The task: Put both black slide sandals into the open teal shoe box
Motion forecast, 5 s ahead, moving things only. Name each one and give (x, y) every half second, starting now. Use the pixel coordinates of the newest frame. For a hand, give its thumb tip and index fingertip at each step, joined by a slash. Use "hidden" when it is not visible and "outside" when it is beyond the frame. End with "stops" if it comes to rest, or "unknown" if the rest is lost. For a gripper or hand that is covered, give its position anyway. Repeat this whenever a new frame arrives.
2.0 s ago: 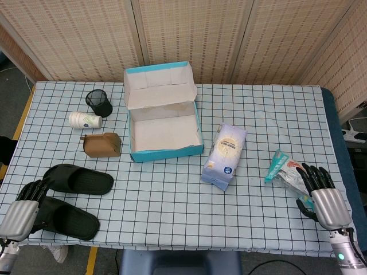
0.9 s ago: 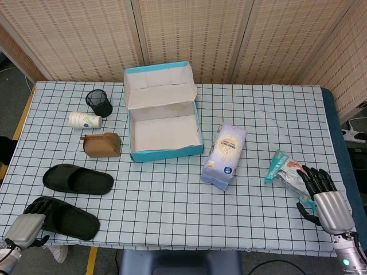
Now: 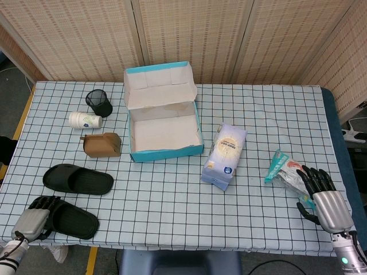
black slide sandal: (64, 218) (68, 214) (65, 208) (79, 168) (118, 133) (138, 122) (149, 115) (166, 120) (178, 124) (168, 129) (152, 134)
teal shoe box: (163, 113) (163, 113) (163, 113) (163, 113) (166, 112) (177, 111) (178, 111) (178, 111) (178, 111) (169, 113) (153, 120)
brown paper carton: (102, 145) (102, 145) (102, 145) (102, 145) (112, 138) (119, 134) (117, 134) (115, 132) (116, 133) (115, 133) (97, 136)
left robot hand: (50, 230)/(60, 198) (50, 229)/(56, 199) (45, 221)/(49, 187) (62, 182)/(68, 150) (102, 140)/(109, 113) (121, 129)/(127, 102) (132, 123)/(138, 95) (149, 127)/(156, 101) (162, 130)/(168, 105) (154, 136)/(160, 111) (138, 141)/(143, 117)
right robot hand: (298, 203)/(297, 170) (298, 203)/(297, 170) (297, 203)/(296, 170) (300, 201)/(300, 168) (300, 198)/(301, 164) (301, 195)/(301, 161) (297, 196)/(297, 163) (285, 193)/(282, 161) (286, 196)/(284, 165) (282, 196)/(279, 165) (267, 185)/(261, 153)

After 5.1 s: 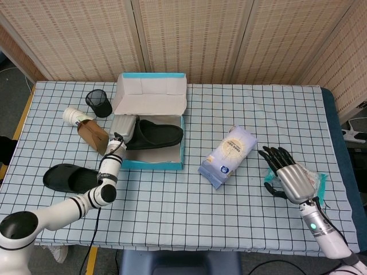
black slide sandal: (150, 135) (149, 133) (149, 133) (149, 134) (149, 138) (148, 139) (147, 136) (145, 132) (146, 129) (144, 125) (141, 127)
left robot hand: (136, 142)/(140, 117) (133, 141)/(138, 116) (133, 141)/(137, 116) (132, 142)/(137, 117) (135, 145)/(139, 120) (136, 146)/(141, 121) (137, 140)/(144, 112) (140, 133)/(142, 107) (142, 129)/(140, 105) (140, 124)/(136, 98) (132, 132)/(132, 110)
right robot hand: (265, 183)/(259, 151) (218, 152)/(208, 126) (191, 145)/(177, 124) (180, 144)/(165, 126) (171, 140)/(165, 130) (169, 140)/(164, 128) (171, 139)/(167, 127) (172, 136)/(169, 123) (172, 134)/(169, 122) (168, 132)/(165, 121) (164, 130)/(162, 118)

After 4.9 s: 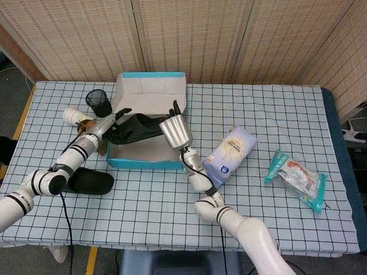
black slide sandal: (141, 128) (144, 125) (150, 123) (147, 127) (152, 126) (153, 130) (152, 131) (156, 134) (159, 140) (159, 144) (159, 144)
teal shoe box: (147, 121) (147, 121) (147, 121) (147, 121) (149, 120) (149, 120) (151, 120) (156, 120) stops
left robot hand: (132, 132)/(131, 109) (130, 135)/(135, 111) (131, 141)/(134, 114) (126, 136)/(127, 108) (126, 138)/(127, 110) (122, 138)/(124, 111) (121, 139)/(122, 112) (120, 139)/(121, 113) (116, 139)/(117, 112) (98, 160)/(102, 131) (71, 195)/(77, 166)
right robot hand: (165, 129)/(162, 119) (161, 131)/(162, 117) (165, 129)/(165, 117) (166, 133)/(165, 121) (167, 132)/(166, 121) (165, 136)/(163, 125) (165, 137)/(167, 112) (169, 136)/(165, 111) (176, 140)/(168, 116) (219, 167)/(204, 131) (265, 198)/(259, 160)

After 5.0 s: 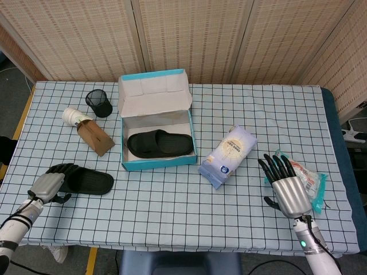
black slide sandal: (78, 179) (78, 179) (78, 179) (80, 179) (81, 176) (80, 175) (82, 168) (110, 152) (139, 137) (154, 134) (163, 133)
left robot hand: (71, 195)/(77, 166) (61, 197)/(67, 168) (65, 193)/(71, 166) (70, 191)/(76, 164) (73, 187)/(77, 160) (70, 187)/(74, 164) (70, 183)/(73, 158) (95, 167)/(101, 140) (124, 149)/(131, 124) (140, 141)/(146, 120) (150, 137)/(155, 119)
right robot hand: (265, 198)/(259, 160) (264, 202)/(257, 164) (257, 196)/(248, 157) (260, 197)/(250, 157) (262, 198)/(252, 158) (263, 199)/(254, 159) (264, 200)/(254, 160) (269, 202)/(261, 163) (274, 204)/(267, 165) (276, 207)/(269, 169) (275, 210)/(268, 172)

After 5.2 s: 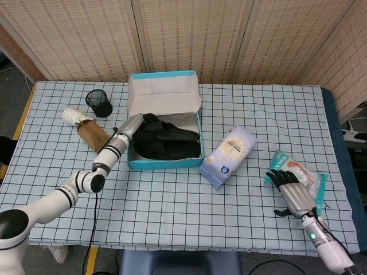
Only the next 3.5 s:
black slide sandal: (166, 147) (161, 148) stops
black slide sandal: (166, 132) (160, 132) (156, 132) (156, 132) (160, 130) stops
teal shoe box: (165, 121) (160, 122) stops
left robot hand: (154, 136)/(158, 117) (147, 137)/(151, 121) (142, 140)/(146, 124) (142, 140)/(145, 123) (143, 139)/(147, 115) (138, 140)/(141, 110) (98, 168)/(100, 138) (48, 198)/(46, 168)
right robot hand: (275, 211)/(267, 173) (273, 215)/(264, 177) (272, 215)/(262, 178) (271, 216)/(262, 178) (271, 217)/(261, 179) (273, 213)/(266, 175) (287, 206)/(285, 168) (300, 204)/(303, 166)

